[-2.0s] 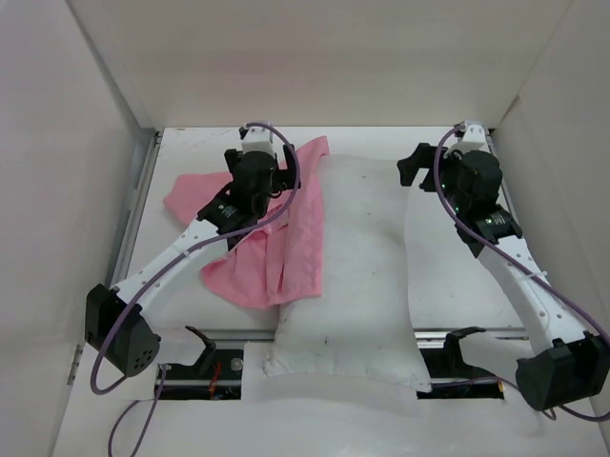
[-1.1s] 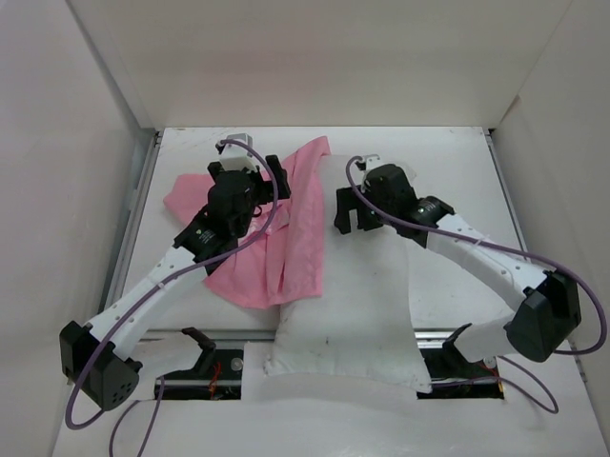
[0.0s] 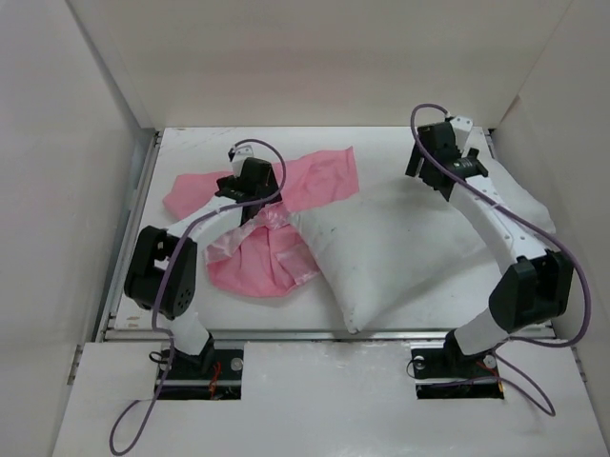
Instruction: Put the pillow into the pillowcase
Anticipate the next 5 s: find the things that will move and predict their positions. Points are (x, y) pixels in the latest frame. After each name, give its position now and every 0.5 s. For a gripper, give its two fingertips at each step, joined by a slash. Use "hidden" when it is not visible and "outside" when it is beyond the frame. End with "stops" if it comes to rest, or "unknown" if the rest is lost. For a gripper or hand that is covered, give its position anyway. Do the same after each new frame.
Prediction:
white pillow: (423, 230) (423, 234) (435, 218) (448, 202) (445, 203) (445, 205) (440, 210) (435, 216) (442, 213) stops
robot's left gripper: (238, 202)/(269, 194) (218, 210)/(245, 198) (197, 194)/(225, 182) (261, 166)/(292, 169) (276, 175)/(302, 178) (284, 181)/(291, 181) (286, 172)/(287, 173) (285, 149)/(289, 149) (295, 218)/(310, 221) (287, 219)/(301, 221) (293, 222)/(294, 222)
robot's right gripper: (422, 169)/(454, 179) (333, 212)/(359, 190) (328, 235)/(347, 216) (391, 162)/(391, 162) (391, 160)/(391, 160) (390, 163)/(390, 163) (374, 172)/(374, 172) (356, 189)/(356, 189) (377, 181)/(377, 181) stops

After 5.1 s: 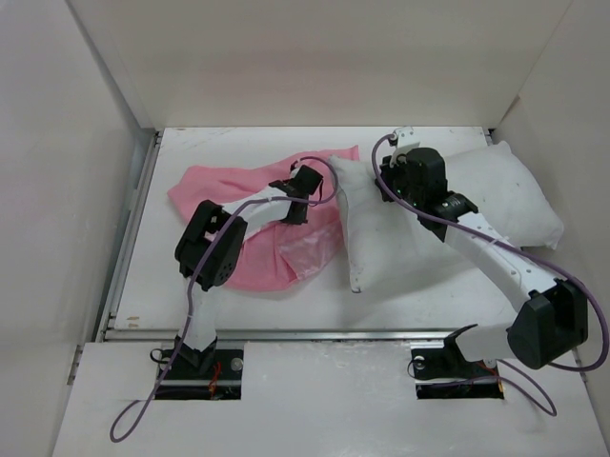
white pillow: (442, 213) (439, 215) (425, 215) (402, 196) (399, 186) (400, 175) (402, 173) (405, 173) (408, 173) (410, 172) (381, 199)
pink pillowcase: (264, 217) (263, 213) (263, 212) (256, 214) (258, 215) (267, 205) (272, 204) (282, 206) (284, 215) (287, 223) (267, 194)
robot's left gripper: (291, 221)/(292, 221) (285, 195)/(286, 195) (292, 192)/(294, 192) (297, 193)/(298, 193) (294, 203)/(295, 203) (296, 206)/(297, 206) (307, 212)/(309, 212) (332, 189)/(333, 189) (323, 201)/(324, 201) (314, 192)/(315, 192) (324, 137)/(325, 138)
robot's right gripper: (379, 179)/(379, 179) (369, 186)/(369, 186) (340, 209)/(340, 209) (317, 164)/(317, 164) (319, 146)/(319, 146) (333, 132)/(333, 132) (338, 129)/(338, 129) (328, 149)/(335, 158) (357, 137)/(385, 144) (335, 175)/(337, 174) (336, 150)/(336, 150)

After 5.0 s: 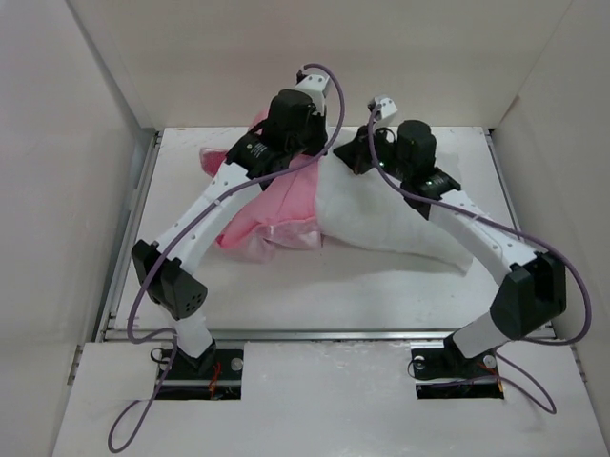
white pillow: (380, 200) (376, 214) (374, 214) (374, 214) (366, 210) (366, 214) (373, 227) (377, 237) stops
pink pillowcase: (266, 193) (257, 211) (250, 221) (250, 222) (248, 225) (249, 225) (252, 224) (253, 222) (255, 205) (268, 183) (261, 190)
robot's left gripper: (326, 137)/(328, 137) (341, 206)/(342, 207) (284, 182)/(322, 186) (245, 151)/(279, 149) (270, 166)/(272, 166) (278, 160)/(280, 160) (282, 150)/(288, 150) (281, 147)/(282, 147) (328, 150)/(329, 151) (341, 165)/(342, 165) (366, 168)/(367, 168)
robot's right gripper: (333, 151)/(333, 151) (297, 186)/(297, 186) (323, 173)/(336, 169) (318, 153)/(340, 142) (294, 176)/(309, 159) (310, 174)/(310, 174) (323, 182)/(323, 182) (323, 187)/(323, 187) (310, 176)/(310, 176) (339, 156)/(339, 156) (327, 165)/(327, 165)

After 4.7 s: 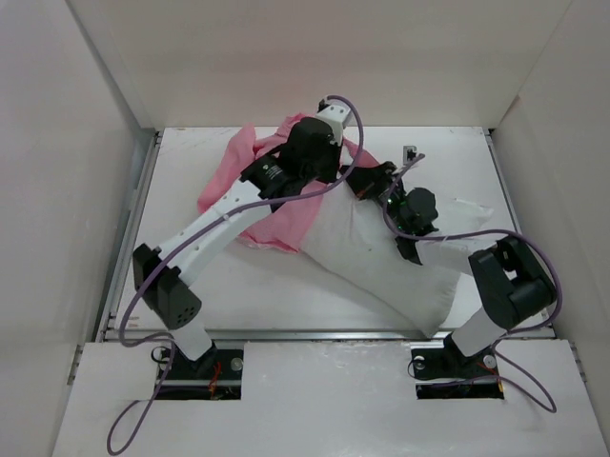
white pillow: (383, 243) (372, 236) (370, 228) (369, 223) (366, 222) (362, 212) (366, 198) (362, 210) (364, 211) (364, 211) (381, 156)
pink pillowcase: (272, 185) (253, 194) (247, 194) (243, 193) (240, 191) (241, 189) (238, 225) (238, 230) (240, 233) (239, 235) (257, 168)
robot's left gripper: (339, 164)/(340, 165) (393, 182)/(394, 182) (353, 184)/(377, 196) (269, 214)/(307, 210) (276, 262)/(303, 259) (288, 236)/(289, 236) (348, 229)/(352, 231) (317, 216)/(355, 226) (253, 139)/(289, 133) (275, 168)/(277, 168) (284, 97)/(285, 97)
robot's right gripper: (339, 165)/(339, 165) (324, 161)/(324, 161) (331, 161)/(334, 162) (338, 159)/(357, 152) (318, 216)/(329, 204) (323, 184)/(323, 184) (334, 161)/(334, 161) (332, 174)/(360, 173) (327, 138)/(353, 124) (320, 177)/(320, 177) (341, 115)/(341, 115)

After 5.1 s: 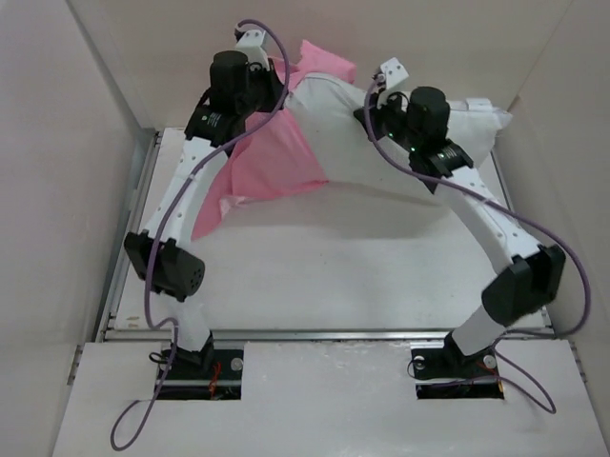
white pillow: (386, 139) (392, 183) (390, 192) (391, 193) (392, 193) (392, 179) (382, 200) (380, 209) (397, 212) (401, 211) (396, 212)
pink pillowcase: (263, 147) (272, 157) (273, 159) (274, 160) (274, 160) (268, 158) (244, 189) (249, 182) (255, 190) (255, 194) (258, 190)
robot's left gripper: (287, 90)/(288, 90) (301, 171)/(302, 171) (300, 164)/(301, 164) (303, 157)/(304, 157) (308, 151)/(309, 151) (302, 149)/(303, 149) (332, 117)/(334, 118) (366, 141)/(367, 141) (337, 149)/(338, 149) (335, 142)/(337, 143) (349, 108)/(350, 108)
robot's right gripper: (354, 112)/(354, 112) (336, 198)/(346, 190) (328, 180)/(345, 160) (338, 174)/(362, 157) (332, 200)/(350, 182) (338, 165)/(338, 165) (323, 157)/(323, 157) (315, 164)/(315, 164) (348, 158)/(367, 149) (342, 164)/(353, 157) (354, 142)/(354, 142)

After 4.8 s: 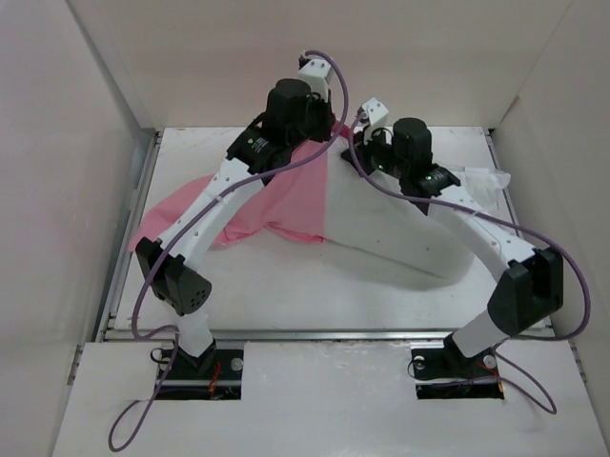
white pillow: (398, 208) (391, 219) (388, 227) (398, 236) (409, 240) (416, 236) (416, 235) (406, 226) (400, 200) (394, 181) (391, 194)
pink pillowcase: (254, 193) (266, 185) (273, 180) (281, 181) (291, 178) (301, 173) (307, 171) (297, 175) (287, 218) (285, 279) (273, 273)
robot's left gripper: (334, 118)/(335, 118) (387, 125)/(388, 126) (406, 146)/(406, 147) (391, 151)/(418, 170) (347, 138)/(380, 153) (328, 199)/(359, 208) (334, 204)/(343, 205) (329, 204)/(330, 204) (337, 194)/(338, 194) (366, 197)/(368, 198) (358, 191)/(386, 206)
robot's right gripper: (341, 153)/(341, 153) (341, 149)/(341, 149) (340, 145)/(340, 145) (349, 161)/(363, 162) (375, 160)/(399, 163) (389, 169)/(421, 172) (363, 211)/(393, 200) (365, 204)/(367, 203) (360, 166)/(360, 166) (336, 177)/(336, 177) (349, 179)/(365, 179)

